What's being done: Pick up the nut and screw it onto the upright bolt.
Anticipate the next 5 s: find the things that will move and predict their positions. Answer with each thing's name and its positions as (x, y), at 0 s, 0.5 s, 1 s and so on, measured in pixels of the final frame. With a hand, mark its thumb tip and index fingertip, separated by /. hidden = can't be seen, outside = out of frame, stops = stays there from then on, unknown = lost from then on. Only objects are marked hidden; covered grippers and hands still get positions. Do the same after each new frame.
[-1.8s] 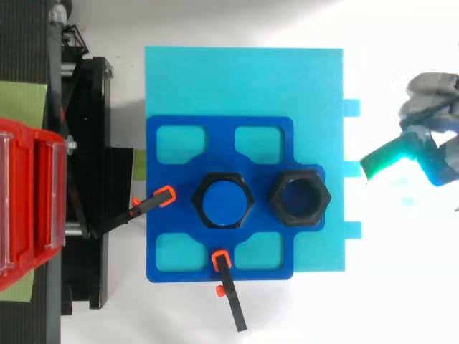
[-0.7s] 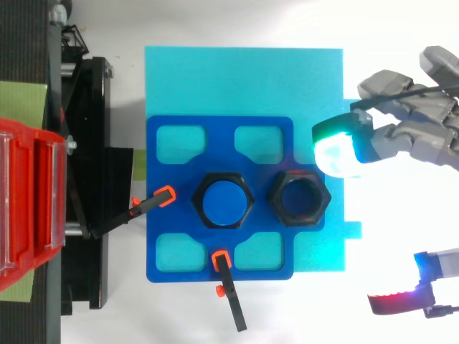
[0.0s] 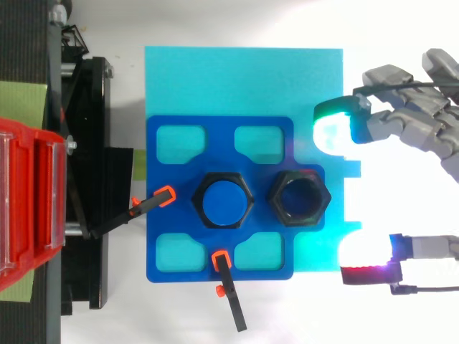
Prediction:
black hexagonal nut: (299, 198) (299, 198) (299, 198) (298, 203) (298, 210) (298, 213) (297, 201) (296, 196) (296, 196) (297, 197) (299, 201)
five-fingered robot hand: (354, 244)/(328, 148) (343, 247)/(321, 155) (329, 252)/(311, 164) (317, 253)/(301, 169) (311, 252)/(298, 176) (309, 249)/(300, 179) (308, 236)/(298, 166) (308, 231)/(298, 160) (308, 232)/(297, 161) (308, 233)/(298, 162) (311, 238)/(301, 166)

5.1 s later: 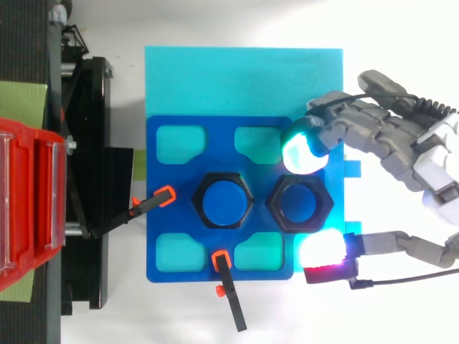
black hexagonal nut: (300, 204) (333, 190) (348, 182) (290, 195) (244, 192) (230, 176) (232, 177) (232, 185) (231, 197) (229, 204) (227, 209)
five-fingered robot hand: (313, 241)/(301, 168) (356, 240)/(331, 141) (379, 240)/(342, 124) (322, 245)/(283, 140) (276, 235)/(236, 140) (259, 215)/(223, 127) (260, 215)/(225, 129) (259, 223)/(224, 142) (259, 231)/(224, 155) (258, 232)/(223, 161) (257, 232)/(221, 166)

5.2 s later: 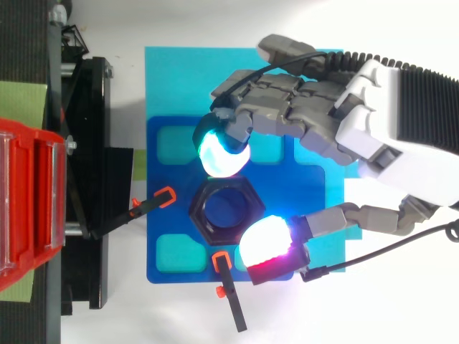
five-fingered robot hand: (256, 231)/(221, 168) (257, 223)/(219, 160) (258, 214)/(217, 151) (260, 205)/(212, 139) (263, 214)/(195, 142) (263, 249)/(186, 180) (264, 263)/(190, 196) (268, 244)/(203, 184) (271, 226)/(216, 172) (273, 204)/(236, 163) (275, 180)/(248, 156)

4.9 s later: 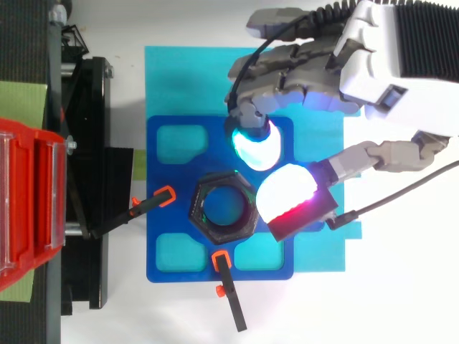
five-fingered robot hand: (275, 182)/(257, 162) (274, 171)/(208, 130) (264, 203)/(194, 156) (253, 235)/(180, 181) (256, 225)/(196, 176) (258, 214)/(212, 170) (260, 204)/(227, 165) (263, 188)/(247, 159) (269, 146)/(196, 89) (264, 209)/(174, 142) (241, 247)/(156, 184)

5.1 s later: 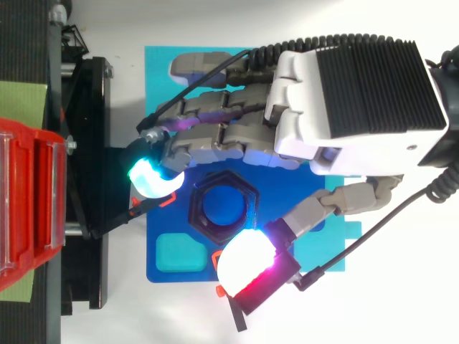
five-fingered robot hand: (236, 252)/(153, 190) (235, 257)/(154, 197) (237, 247)/(164, 190) (239, 237)/(174, 184) (244, 219)/(195, 176) (255, 171)/(232, 146) (255, 168)/(181, 120) (248, 224)/(164, 167) (251, 235)/(178, 183) (253, 231)/(189, 184) (256, 210)/(213, 174)

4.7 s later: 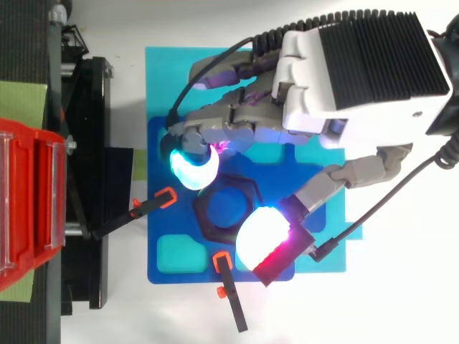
five-fingered robot hand: (253, 227)/(194, 182) (257, 199)/(226, 168) (258, 185)/(228, 157) (255, 195)/(179, 150) (258, 230)/(158, 180) (263, 249)/(170, 204) (265, 237)/(184, 194) (268, 214)/(200, 177) (268, 201)/(220, 169) (266, 199)/(220, 164) (267, 203)/(199, 159)

